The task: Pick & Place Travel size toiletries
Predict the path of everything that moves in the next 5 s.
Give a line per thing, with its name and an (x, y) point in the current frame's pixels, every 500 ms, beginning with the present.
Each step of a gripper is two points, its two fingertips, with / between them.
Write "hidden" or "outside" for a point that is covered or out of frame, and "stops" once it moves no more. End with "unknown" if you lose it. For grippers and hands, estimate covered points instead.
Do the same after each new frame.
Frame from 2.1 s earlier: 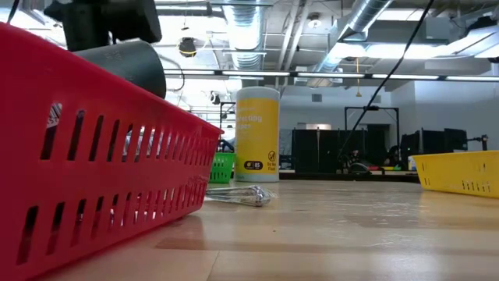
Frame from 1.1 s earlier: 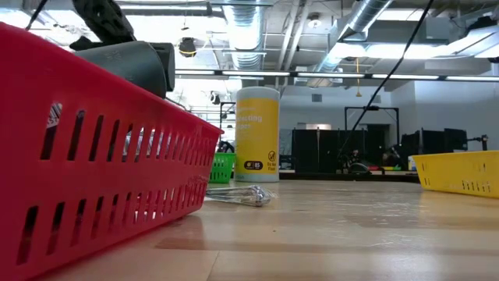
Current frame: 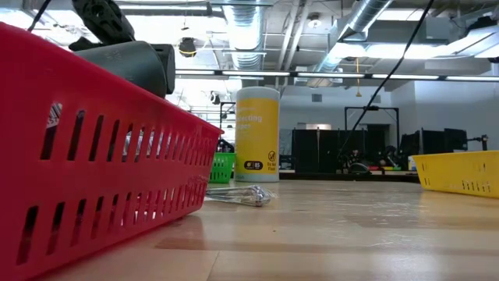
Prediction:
clear-wrapped silvery toiletry packet: hidden hidden (169, 54) (199, 30) hidden hidden hidden hidden hidden hidden hidden
robot's left gripper: (101, 175)/(100, 176) (126, 130)/(126, 130) (167, 58)/(166, 55) (208, 12)/(208, 9) outside outside outside outside outside outside outside
robot's right gripper: outside/(354, 1) outside outside/(328, 1) outside outside outside outside outside outside outside outside

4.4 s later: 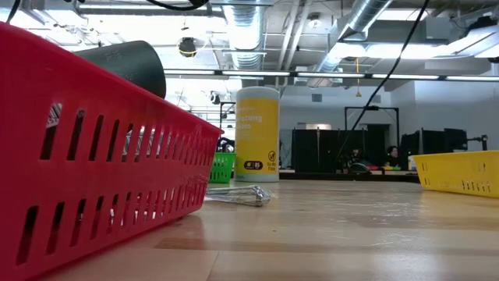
clear-wrapped silvery toiletry packet: hidden hidden hidden hidden (431, 57) (448, 84) (469, 117) (481, 137) (464, 145) hidden hidden
robot's left gripper: outside outside outside outside outside outside outside outside outside outside (215, 54)/(207, 44)
robot's right gripper: outside outside outside (334, 9)/(334, 11) (400, 32)/(400, 33) (446, 88)/(447, 88) (459, 117)/(460, 117) (461, 124)/(464, 124) stops

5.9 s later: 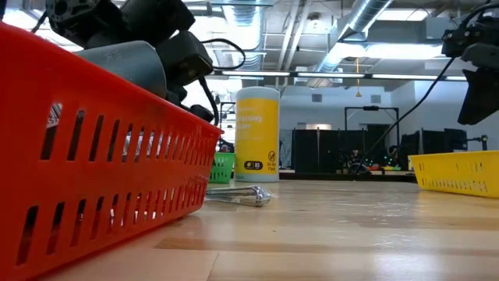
clear-wrapped silvery toiletry packet: (235, 195) (235, 195) (237, 195) (244, 194) (241, 193) (256, 136) (275, 51) hidden hidden hidden hidden
red plastic basket: (95, 153) (96, 153) (102, 153) stops
robot's left gripper: (209, 158)/(200, 157) (211, 177)/(202, 177) (209, 190)/(200, 190) (206, 200)/(202, 201) (207, 193)/(204, 193) (229, 139)/(227, 139) (250, 67)/(249, 66) (272, 3)/(272, 0) outside outside outside
robot's right gripper: (460, 125)/(466, 125) (460, 125)/(465, 125) (459, 125)/(465, 125) (459, 125)/(465, 125) (459, 125)/(465, 125) (458, 124)/(462, 125) (423, 95)/(422, 100) (380, 13)/(375, 26) outside outside outside

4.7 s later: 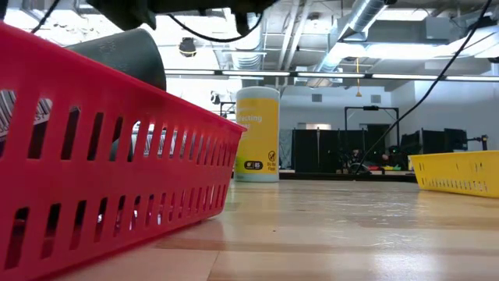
clear-wrapped silvery toiletry packet: hidden hidden hidden hidden hidden (380, 37) (439, 95) (482, 123) (447, 156) hidden hidden
robot's left gripper: outside outside outside outside outside outside (234, 21)/(231, 9) (217, 64)/(214, 55) (211, 70)/(208, 60) (171, 84)/(166, 76) (116, 138)/(112, 134)
robot's right gripper: outside outside outside outside outside (370, 22)/(370, 26) (421, 91)/(422, 94) (458, 117)/(460, 119) (460, 131)/(465, 131) stops

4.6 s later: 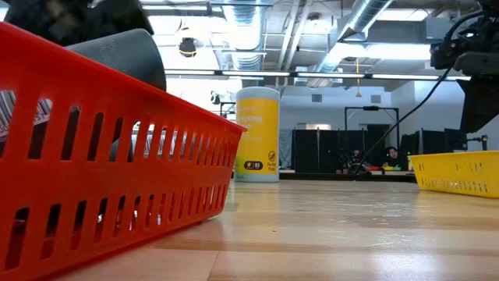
robot's left gripper: (156, 97)/(151, 89) (109, 143)/(105, 139) (93, 166)/(85, 161) (88, 179)/(82, 173) (88, 184)/(85, 176) (84, 195)/(76, 191) (80, 195)/(75, 194) (73, 190)/(73, 190) (113, 152)/(113, 152) (147, 122)/(147, 122) (163, 116)/(163, 116)

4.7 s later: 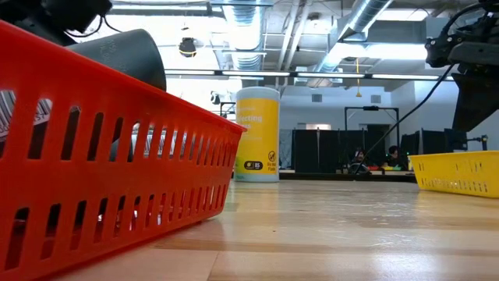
robot's left gripper: (155, 117)/(155, 117) (165, 118)/(165, 118) (183, 113)/(183, 113) (195, 123)/(195, 123) (194, 122)/(195, 122) (190, 124)/(197, 121) (199, 122)/(205, 119) (207, 56)/(210, 51) (191, 53)/(191, 47) (163, 45)/(161, 39) (147, 67)/(144, 62)
robot's right gripper: (455, 131)/(460, 133) (454, 131)/(459, 133) (454, 131)/(458, 133) (453, 131)/(456, 132) (451, 130)/(454, 131) (451, 130)/(454, 131) (445, 128)/(447, 129) (402, 62)/(401, 66) (366, 1)/(363, 7) (374, 40)/(372, 44) (400, 54)/(398, 58)

